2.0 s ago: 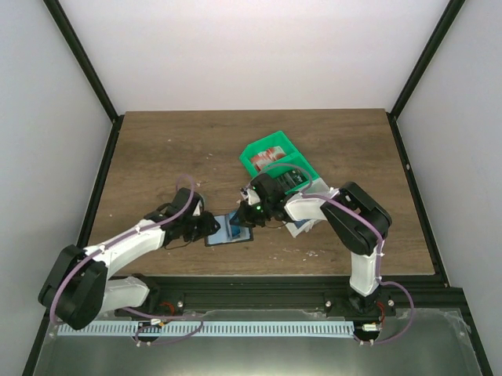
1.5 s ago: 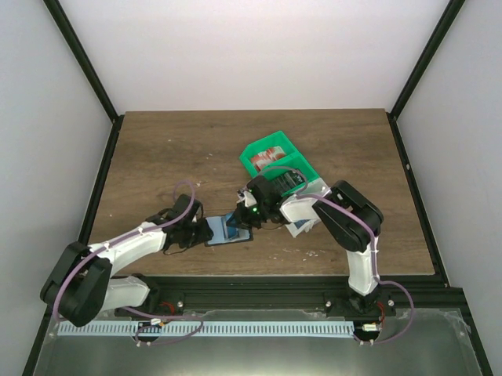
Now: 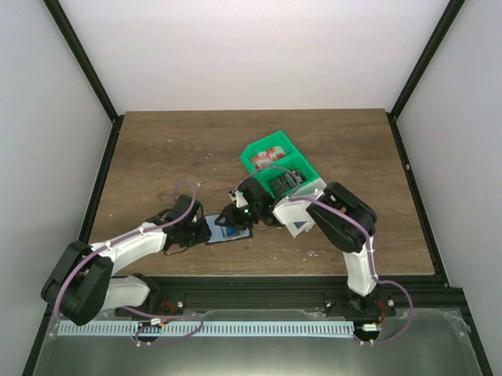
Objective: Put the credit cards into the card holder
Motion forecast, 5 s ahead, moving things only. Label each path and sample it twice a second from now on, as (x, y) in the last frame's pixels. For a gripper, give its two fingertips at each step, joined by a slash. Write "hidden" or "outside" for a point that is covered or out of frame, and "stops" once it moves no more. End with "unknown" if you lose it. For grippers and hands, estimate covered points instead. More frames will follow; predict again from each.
blue credit card: (229, 227) (233, 226) (237, 226) (240, 225) (238, 225) (233, 224) (231, 224) (226, 225) (223, 225) stops
robot's right gripper: (215, 224)/(222, 225) (219, 222)/(230, 225) (227, 223)/(236, 226) (237, 230)/(243, 231) (237, 229)/(237, 229) (232, 227)/(232, 227) (230, 227)/(230, 227) (227, 228)/(227, 228) (223, 229)/(226, 230) (225, 222)/(235, 223) (224, 228)/(229, 228)

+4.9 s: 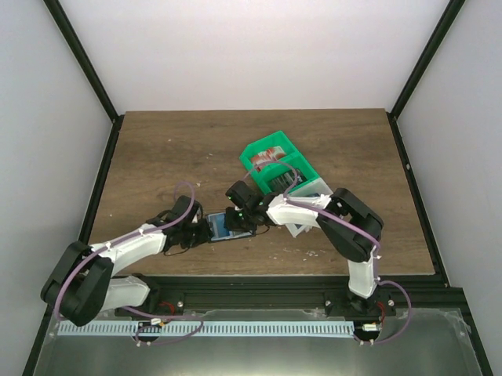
robot's left gripper: (208, 236)/(212, 235) (208, 236)/(212, 235) (209, 231)/(214, 229) (208, 230)/(214, 227) (210, 231)/(215, 229) (212, 230)/(217, 228) (221, 228)/(227, 226) (214, 228)/(221, 225) (214, 230)/(220, 227) (215, 231)/(220, 230) (213, 231)/(216, 230)
robot's right gripper: (224, 226)/(230, 227) (225, 230)/(225, 230) (226, 229)/(226, 229) (227, 230)/(227, 230) (227, 230)/(227, 230) (225, 229)/(228, 229) (236, 213)/(244, 213) (231, 230)/(231, 230) stops

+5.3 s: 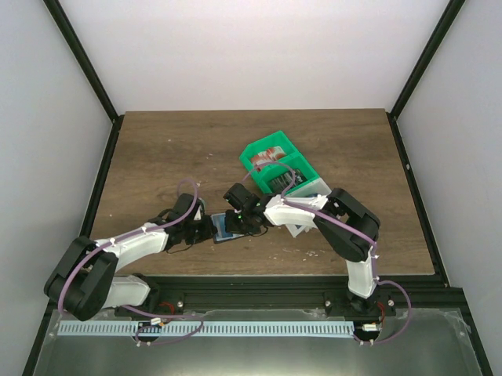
robot's left gripper: (215, 231)/(216, 230) (216, 230)/(217, 230) (219, 234)/(221, 233) (226, 228)/(228, 226) (217, 234)/(222, 230) (218, 236)/(223, 231) (218, 235)/(224, 230) (219, 233)/(224, 229) (222, 230)/(226, 226) (220, 231)/(225, 227) (215, 232)/(222, 227)
robot's right gripper: (229, 229)/(229, 229) (229, 229)/(229, 229) (229, 228)/(229, 228) (228, 228)/(228, 228) (228, 227)/(228, 227) (228, 227)/(228, 227) (227, 227)/(227, 227) (226, 228)/(226, 228) (228, 221)/(234, 222) (237, 207)/(251, 209) (237, 205)/(254, 208)

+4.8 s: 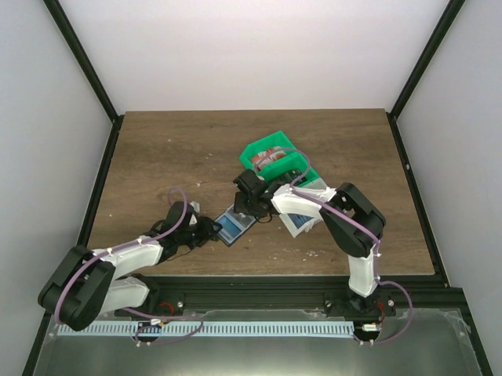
black card holder with clear sleeves: (236, 223) (236, 223) (235, 225) (232, 228) (228, 230) stops
robot's left gripper: (215, 232)/(222, 227) (215, 232)/(222, 227) (216, 232)/(222, 228) (217, 227)/(221, 224) (226, 229)/(232, 224) (237, 217)/(245, 210) (230, 204)/(243, 198) (216, 203)/(233, 195) (233, 194)/(249, 187) (237, 195)/(253, 189) (237, 197)/(252, 190)
robot's right gripper: (236, 205)/(252, 208) (236, 201)/(255, 205) (243, 211)/(253, 213) (238, 218)/(249, 219) (238, 218)/(248, 219) (246, 218)/(258, 219) (255, 182)/(270, 187) (272, 159)/(287, 168) (284, 168)/(292, 173) (287, 170)/(295, 175) (286, 165)/(298, 173)

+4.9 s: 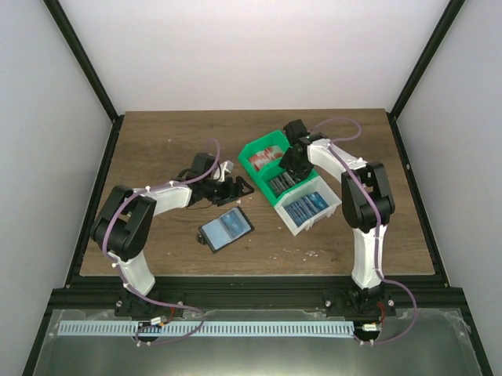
stack of red and white cards: (266, 157) (266, 157) (266, 157) (266, 157) (266, 157) (266, 157) (266, 157) (266, 157) (266, 157) (270, 153) (275, 149)
robot's left gripper: (237, 197)/(252, 190) (238, 198)/(253, 190) (237, 196)/(252, 189) (239, 196)/(255, 191) (246, 208)/(263, 202) (259, 219)/(277, 214) (268, 226)/(284, 219) (276, 218)/(292, 210) (276, 210)/(287, 207) (274, 200)/(286, 199) (270, 192)/(288, 191)
robot's right gripper: (286, 167)/(298, 175) (287, 164)/(299, 172) (284, 149)/(296, 159) (286, 164)/(295, 173) (286, 171)/(294, 180) (324, 152)/(337, 165) (340, 151)/(354, 166) (333, 154)/(348, 169) (323, 157)/(338, 171) (315, 171)/(331, 184) (322, 173)/(341, 186)

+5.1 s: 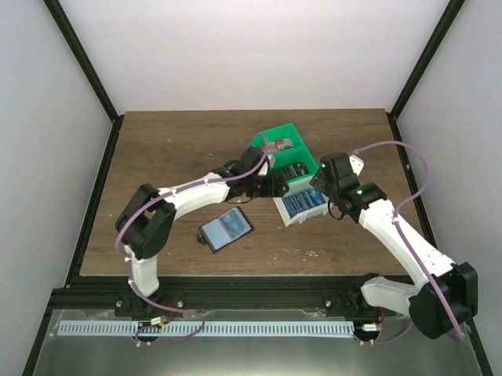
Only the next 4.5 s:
robot's left gripper: (268, 189)/(287, 188) (215, 198)/(234, 191) (191, 227)/(208, 218) (189, 236)/(206, 226) (198, 232)/(210, 225) (201, 230)/(211, 224) (202, 231)/(212, 224) (194, 236)/(205, 230) (201, 236)/(202, 235) (205, 218)/(205, 218)
robot's right gripper: (318, 174)/(337, 187) (262, 201)/(279, 208) (239, 214)/(256, 218) (234, 215)/(250, 218) (230, 218)/(246, 221) (229, 218)/(243, 223) (228, 216)/(241, 220) (233, 217)/(247, 221) (234, 217)/(248, 221) (240, 217)/(255, 220)

